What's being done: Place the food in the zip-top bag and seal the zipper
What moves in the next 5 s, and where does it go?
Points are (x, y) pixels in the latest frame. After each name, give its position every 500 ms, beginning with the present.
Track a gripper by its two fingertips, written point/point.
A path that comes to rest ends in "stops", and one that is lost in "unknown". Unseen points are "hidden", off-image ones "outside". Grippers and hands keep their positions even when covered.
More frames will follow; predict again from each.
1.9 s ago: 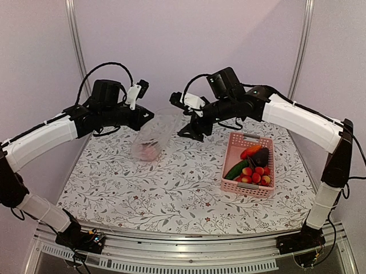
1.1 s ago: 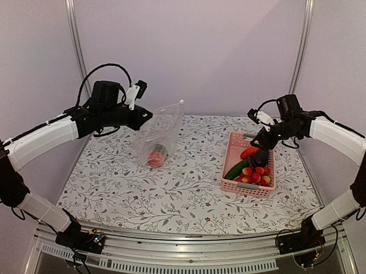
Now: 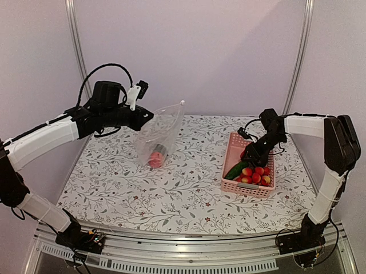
clear zip-top bag: (160, 135) (161, 135) (166, 138) (184, 141) (194, 140) (201, 142) (201, 143) (201, 145) (199, 147) stops
bunch of red-yellow lychees: (254, 175) (254, 174) (253, 154) (251, 119) (233, 95) (216, 98) (207, 109) (207, 120) (208, 130) (207, 134) (204, 133)
round red fruit: (156, 160) (156, 160) (157, 160) (171, 165) (185, 173) (190, 175) (190, 175) (189, 175) (186, 175) stops
grey-green vegetable: (159, 152) (159, 152) (161, 152) (178, 156) (197, 164) stops
robot's left gripper: (153, 116)/(153, 116) (153, 117)/(153, 117) (164, 120)/(164, 120) (185, 117)/(185, 117) (193, 110)/(193, 110) (200, 114)/(200, 114) (201, 113)/(201, 113) (197, 114)/(197, 114) (195, 111)/(195, 111) stops
robot's right gripper: (243, 160)/(247, 157) (245, 159)/(245, 159) (249, 133)/(249, 133) (256, 95)/(256, 94) (241, 62)/(240, 61) (222, 63)/(221, 62) (208, 76)/(207, 76) (209, 90)/(209, 90) (211, 101)/(211, 100) (206, 104)/(206, 103) (200, 103)/(200, 102)

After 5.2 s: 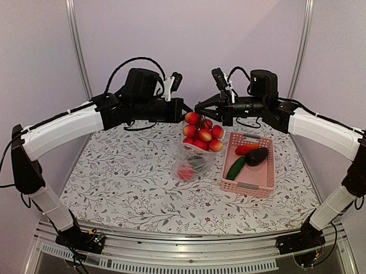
clear zip-top bag: (197, 147) (195, 145) (193, 145) (191, 148) (187, 149) (181, 144) (175, 139) stops
bunch of red-yellow lychees: (202, 133) (196, 146) (189, 159) (187, 159) (185, 162) (181, 160) (175, 156) stops
round red fruit: (185, 172) (180, 170) (176, 168) (176, 168) (174, 171) (170, 169) (166, 165) stops
robot's left gripper: (192, 113)/(192, 113) (191, 111)/(191, 111) (190, 116)/(190, 116) (188, 119)/(188, 119) (186, 120)/(186, 120) (170, 109)/(170, 109) (170, 109)/(170, 109) (165, 110)/(165, 110) stops
robot's right gripper: (196, 109)/(196, 108) (196, 114)/(201, 108) (209, 121)/(209, 108) (204, 162)/(201, 146) (193, 155)/(193, 155) (195, 153)/(193, 142) (244, 116)/(246, 105) (251, 145)/(256, 135) (257, 161)/(259, 145) (256, 165)/(255, 148) (252, 164)/(251, 150)

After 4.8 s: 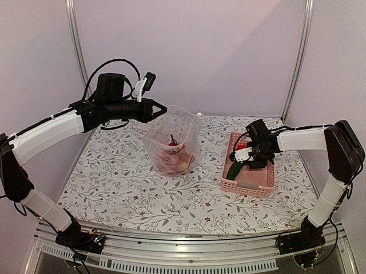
clear zip-top bag: (173, 140) (174, 142) (174, 142) (174, 142) (174, 142) (172, 143) (172, 143) (172, 146) (171, 150) (171, 144) (170, 140)
bunch of red-yellow lychees: (175, 156) (175, 156) (175, 156) (175, 156) (175, 156) (178, 156) (178, 156) (176, 160) (175, 164) (178, 158) (175, 154)
dark purple eggplant: (256, 158) (256, 144) (233, 100) (197, 98) (177, 111) (168, 152) (167, 153) stops
round red fruit: (166, 165) (166, 165) (166, 165) (166, 165) (166, 165) hidden hidden hidden (158, 176) hidden hidden
robot's right gripper: (253, 165)/(252, 151) (250, 150)/(252, 136) (235, 101)/(236, 86) (204, 95)/(197, 87) (176, 111)/(177, 101) (170, 126)/(175, 109) (171, 138)/(170, 121) (168, 155)/(168, 151) (166, 134)/(166, 134) (170, 138)/(169, 122) (238, 121)/(243, 112)

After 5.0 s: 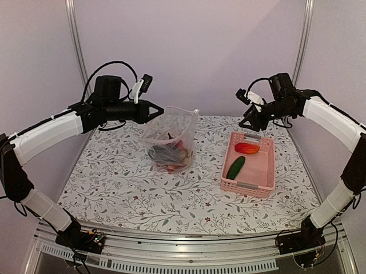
red-orange mango: (247, 148) (247, 148) (247, 148) (247, 149) (247, 148) (242, 129) (224, 100) (192, 104) (176, 111) (175, 126) (174, 153)
robot's left gripper: (162, 111)/(162, 111) (163, 113)/(163, 113) (163, 114)/(163, 114) (163, 114)/(163, 114) (163, 114)/(163, 114) (164, 115)/(164, 115) stops
robot's right gripper: (239, 126)/(244, 117) (245, 146)/(251, 141) (241, 145)/(245, 139) (240, 151)/(245, 143) (242, 150)/(246, 144) (239, 117)/(244, 111) (222, 99)/(222, 93) (186, 104)/(185, 97) (174, 113)/(174, 106) (170, 129)/(173, 117) (183, 124)/(187, 107)

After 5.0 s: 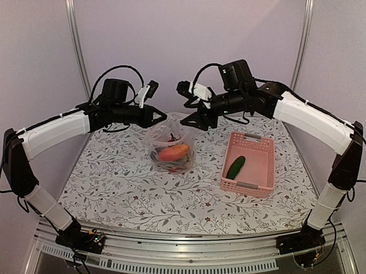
green cucumber: (236, 168) (236, 168) (236, 168) (236, 168) (236, 168) (235, 168) (238, 167) (239, 155) (226, 128) (204, 115) (182, 113)
robot's right gripper: (181, 123)/(185, 107) (215, 141)/(218, 125) (240, 151)/(245, 139) (244, 171)/(244, 161) (244, 172)/(241, 159) (237, 175)/(233, 163) (240, 173)/(237, 163) (242, 163)/(241, 154) (227, 132)/(226, 122) (206, 114)/(203, 104) (182, 117)/(179, 107)

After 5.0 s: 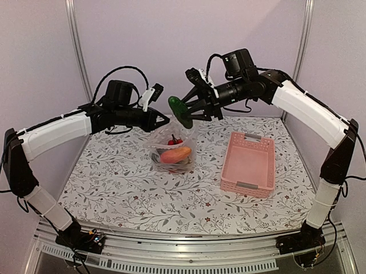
clear zip-top bag: (173, 144) (173, 144) (173, 145) (174, 148) (174, 147) (173, 147) (174, 149) (175, 158) (177, 159) (177, 157) (177, 154)
bunch of red-yellow lychees: (175, 154) (175, 154) (175, 154) (177, 157) (176, 158) (176, 158) (178, 160) (181, 173) stops
dark purple eggplant: (168, 158) (168, 158) (168, 158) (169, 160) (169, 160) (169, 160) (169, 162) (171, 170) stops
red-orange mango: (175, 154) (175, 154) (175, 154) (177, 159) (177, 159) (177, 159) (178, 159) (179, 160) (179, 163) (177, 164) (176, 162)
green cucumber: (180, 112) (176, 118) (177, 127) (176, 146) (175, 146) (175, 146) (174, 147) (177, 152) stops
robot's left gripper: (169, 121)/(169, 121) (169, 121)/(169, 121) (169, 121)/(169, 121) (169, 122)/(169, 122) (169, 122)/(169, 122) (169, 122)/(169, 122) (167, 120)/(172, 123) (157, 116)/(165, 129) (162, 142)/(166, 150) (161, 142)/(161, 142) (159, 135)/(159, 135)
robot's right gripper: (181, 117)/(178, 107) (176, 123)/(174, 113) (178, 133)/(178, 124) (178, 153)/(177, 138) (181, 147)/(178, 129) (190, 157)/(186, 141) (184, 146)/(184, 145) (185, 138)/(185, 138) (185, 142)/(184, 140) (196, 133)/(195, 124) (226, 128)/(223, 114)

